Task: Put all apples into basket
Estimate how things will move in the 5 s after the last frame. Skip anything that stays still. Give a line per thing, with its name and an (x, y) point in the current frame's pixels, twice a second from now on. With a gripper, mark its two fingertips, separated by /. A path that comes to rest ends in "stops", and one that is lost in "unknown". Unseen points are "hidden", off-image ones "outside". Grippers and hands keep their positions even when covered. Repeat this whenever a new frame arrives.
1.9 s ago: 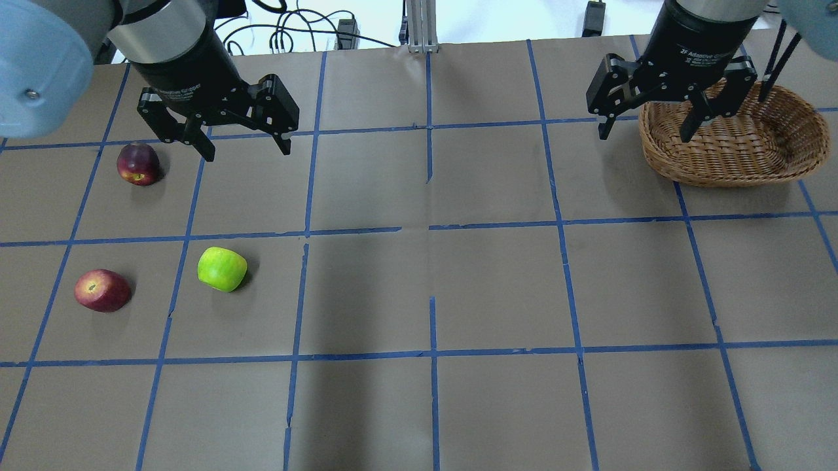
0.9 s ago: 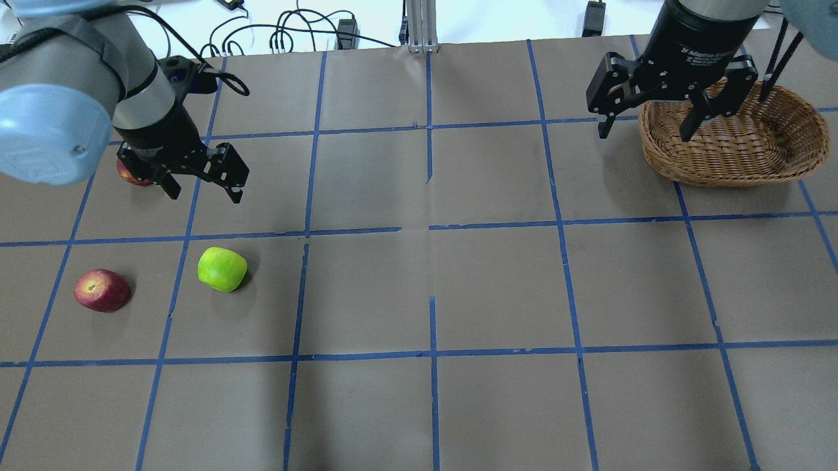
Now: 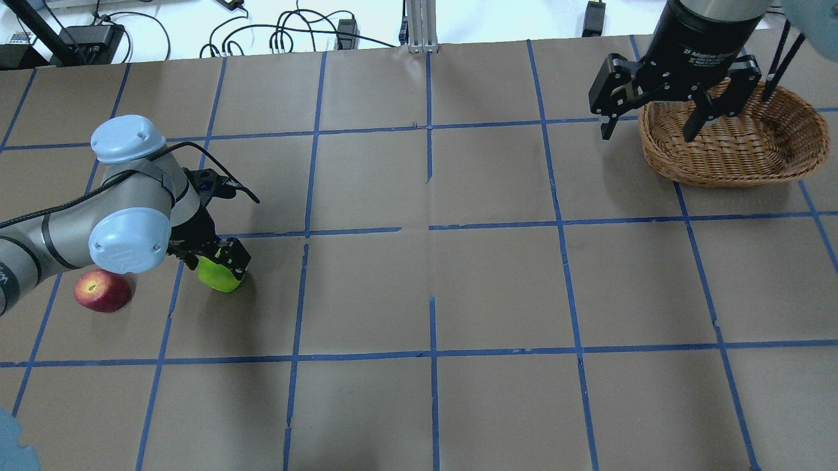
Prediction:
green apple: (223, 270) (226, 254) (294, 222) (373, 207) (407, 212) (436, 216) (433, 217) (431, 217) (431, 217) (431, 217) (449, 195)
red apple: (102, 290) (102, 290) (102, 290) (102, 290) (102, 290) (102, 290) (102, 290) (102, 290) (102, 290) (102, 290) (112, 255)
robot's left gripper: (198, 266)/(240, 275) (207, 267)/(244, 273) (262, 218)/(302, 215) (386, 223)/(424, 212) (408, 231)/(448, 217) (353, 178)/(397, 157) (197, 160)/(247, 151) (91, 201)/(138, 203) (79, 271)/(122, 275) (81, 297)/(124, 301) (88, 279)/(123, 280)
robot's right gripper: (607, 135)/(681, 137) (608, 135)/(683, 137) (608, 135)/(683, 137) (609, 135)/(683, 137) (608, 135)/(682, 137) (590, 132)/(656, 135) (500, 133)/(555, 133) (426, 183)/(473, 176) (408, 205)/(453, 198) (410, 216)/(454, 210) (416, 206)/(454, 201)

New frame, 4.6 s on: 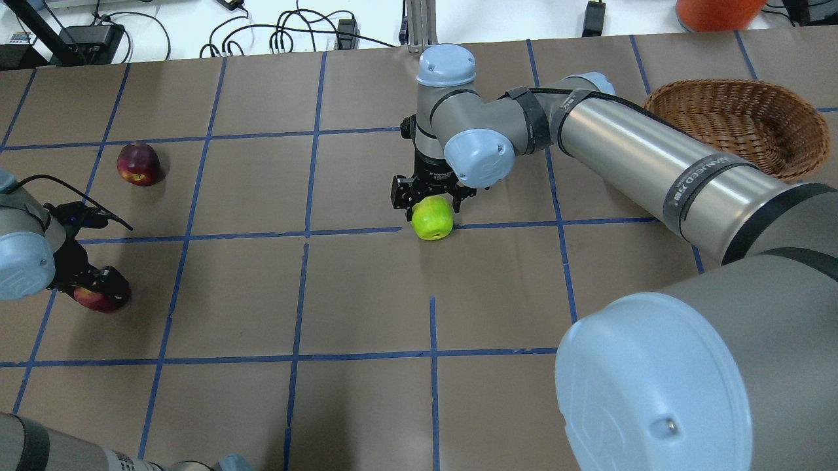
green apple: (431, 217) (452, 192) (559, 141) (698, 105) (773, 116) (788, 127) (788, 127) (788, 127) hidden (788, 127) (788, 127)
red apple: (102, 290) (113, 249) (192, 211) (320, 199) (415, 217) (426, 220) stops
robot's left gripper: (81, 297)/(124, 301) (89, 271)/(124, 272) (170, 215)/(209, 209) (318, 208)/(353, 193) (405, 234)/(438, 217) (404, 218)/(446, 197) (327, 153)/(375, 136) (187, 125)/(236, 119) (109, 142)/(156, 139) (108, 159)/(153, 156) (120, 165)/(161, 163)
robot's right gripper: (410, 217)/(454, 210) (418, 202)/(456, 197) (531, 128)/(573, 128) (690, 95)/(737, 90) (752, 116)/(795, 105) (764, 126)/(811, 112) (731, 98)/(780, 82) (574, 110)/(623, 105) (469, 153)/(518, 156) (421, 192)/(468, 198) (407, 213)/(452, 219)

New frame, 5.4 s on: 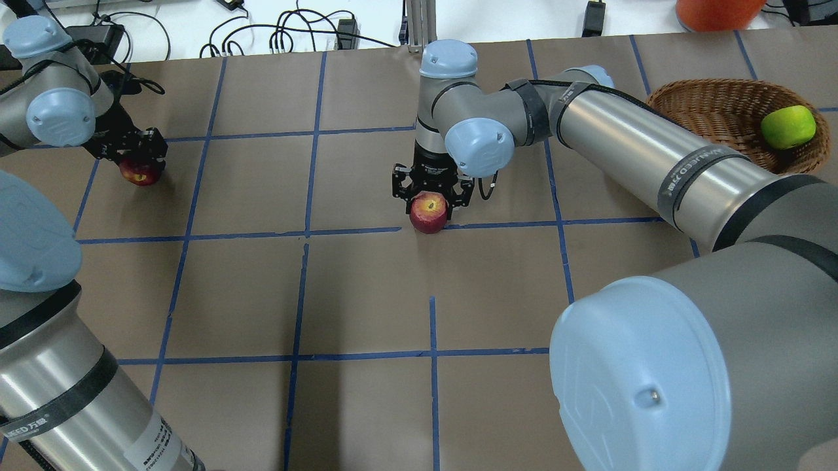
red apple: (428, 212) (491, 147) (625, 113) (686, 112) (716, 121) (741, 130) (741, 130) hidden hidden (741, 130) (741, 130)
dark red apple: (140, 164) (187, 162) (306, 176) (365, 193) (396, 209) (423, 224) stops
robot's left gripper: (128, 168)/(161, 167) (169, 166)/(205, 164) (282, 180)/(320, 173) (389, 213)/(426, 207) (407, 230)/(448, 222) (385, 216)/(436, 206) (269, 207)/(332, 203) (198, 197)/(267, 192) (192, 178)/(260, 172) stops
robot's right gripper: (412, 211)/(448, 217) (462, 147)/(501, 156) (601, 108)/(645, 110) (707, 116)/(751, 112) (725, 132)/(766, 127) (724, 128)/(776, 122) (637, 115)/(688, 112) (500, 140)/(547, 137) (420, 188)/(465, 184) (396, 223)/(441, 217) (398, 231)/(442, 225)

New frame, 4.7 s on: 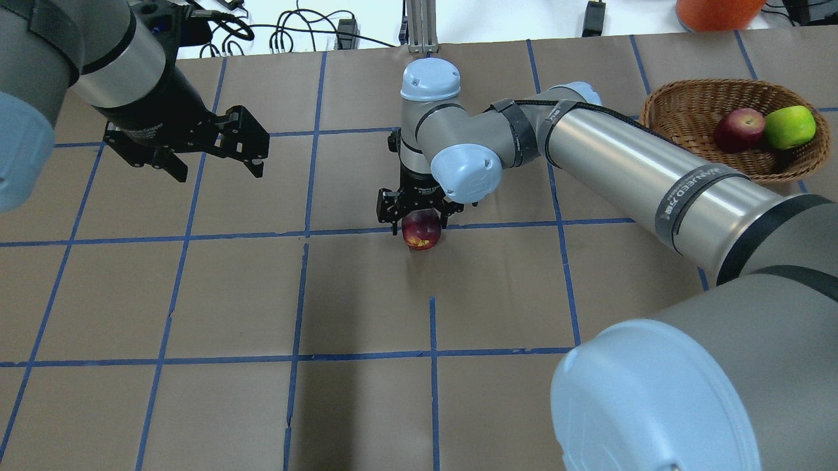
dark red apple: (422, 226) (423, 221) (507, 190) (605, 156) (703, 122) (697, 134) stops
robot's right gripper: (397, 232)/(442, 226) (403, 224)/(440, 219) (464, 155)/(502, 156) (604, 108)/(646, 110) (681, 117)/(723, 115) (676, 134)/(716, 132) (678, 132)/(728, 128) (671, 127)/(729, 123) (609, 142)/(673, 139) (580, 155)/(649, 154) (587, 175)/(657, 173)

